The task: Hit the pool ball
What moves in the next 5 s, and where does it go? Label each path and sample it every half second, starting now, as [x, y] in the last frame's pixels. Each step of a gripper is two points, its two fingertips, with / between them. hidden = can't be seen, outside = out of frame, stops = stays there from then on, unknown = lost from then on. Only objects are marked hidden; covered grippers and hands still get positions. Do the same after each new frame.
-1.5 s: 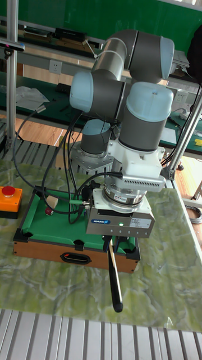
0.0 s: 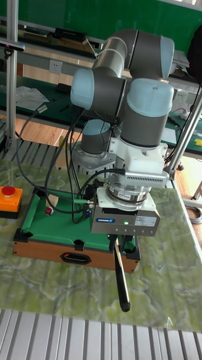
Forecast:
wooden pool cue with black handle: [116, 245] [114, 248] [112, 252] [109, 258] [101, 273] [95, 277] [91, 274] [88, 272] [91, 274] [94, 277] [96, 279]
robot gripper: [111, 251]/[121, 252] [109, 255]/[119, 256] [107, 259]/[117, 260] [104, 265]/[114, 266] [96, 280]/[107, 281] [90, 284]/[101, 285] [85, 281]/[96, 282] [82, 279]/[92, 280] [85, 282]/[96, 282] [88, 285]/[99, 285] [90, 287]/[101, 287]

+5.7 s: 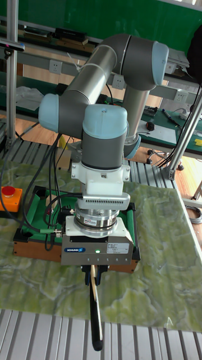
wooden pool cue with black handle: [93, 277] [93, 274] [94, 271] [95, 270] [96, 269] [95, 266] [96, 264] [97, 263] stops
robot gripper: [87, 285]/[98, 285] [88, 281]/[99, 281] [89, 279]/[100, 279] [90, 277]/[100, 277] [91, 276]/[101, 276] [91, 273]/[101, 273] [91, 271]/[101, 271] [92, 270]/[102, 270] stops

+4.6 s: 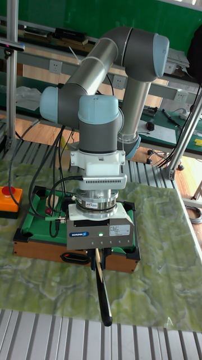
wooden pool cue with black handle: [98, 263] [97, 262] [96, 261] [95, 261] [96, 261] [97, 263] [97, 263] [96, 262] [95, 261] [94, 260] [94, 260]
robot gripper: [93, 270]/[103, 270] [92, 269]/[102, 269] [91, 269]/[101, 268] [91, 268]/[101, 268] [91, 268]/[101, 268] [92, 270]/[103, 270] [92, 270]/[103, 270] [91, 269]/[101, 269] [91, 269]/[100, 268] [90, 268]/[99, 268] [89, 267]/[99, 267]

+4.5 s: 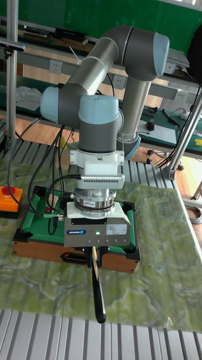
wooden pool cue with black handle: [94, 260] [94, 260] [94, 260] [94, 259] [94, 258] [94, 257] [94, 256] [93, 257] [92, 258] stops
robot gripper: [90, 268]/[99, 268] [89, 267]/[99, 267] [89, 267]/[99, 267] [89, 266]/[99, 266] [89, 265]/[99, 265] [89, 264]/[99, 264] [89, 263]/[98, 263] [88, 264]/[98, 264] [87, 265]/[97, 265] [87, 264]/[97, 264] [86, 264]/[96, 264]

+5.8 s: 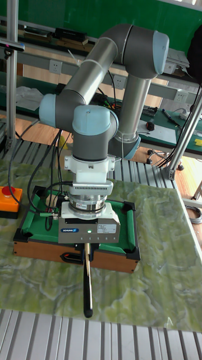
wooden pool cue with black handle: [87, 255] [92, 250] [96, 245] [107, 251] [121, 250] [124, 244] [119, 237] [114, 231] [115, 232] [117, 237] [115, 235]
robot gripper: [83, 261]/[92, 261] [87, 256]/[96, 257] [91, 251]/[101, 252] [103, 258]/[113, 257] [118, 256]/[127, 254] [124, 250]/[130, 246] [121, 243]/[126, 239] [119, 236]/[121, 231] [122, 237]/[123, 232] [127, 240]/[128, 236] [124, 239]/[125, 234]

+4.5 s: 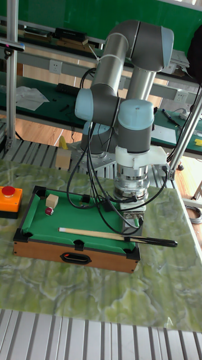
wooden pool cue with black handle: [117, 237] [115, 235] [112, 232] [110, 230] [110, 231] [109, 231] [108, 231] stops
robot gripper: [127, 240]/[128, 236] [124, 239]/[125, 234] [122, 237]/[122, 232] [119, 235]/[120, 230] [118, 235]/[119, 230] [118, 236]/[118, 230] [115, 237]/[117, 229] [114, 239]/[116, 227] [113, 242]/[116, 225] [111, 241]/[114, 222] [108, 237]/[111, 218]

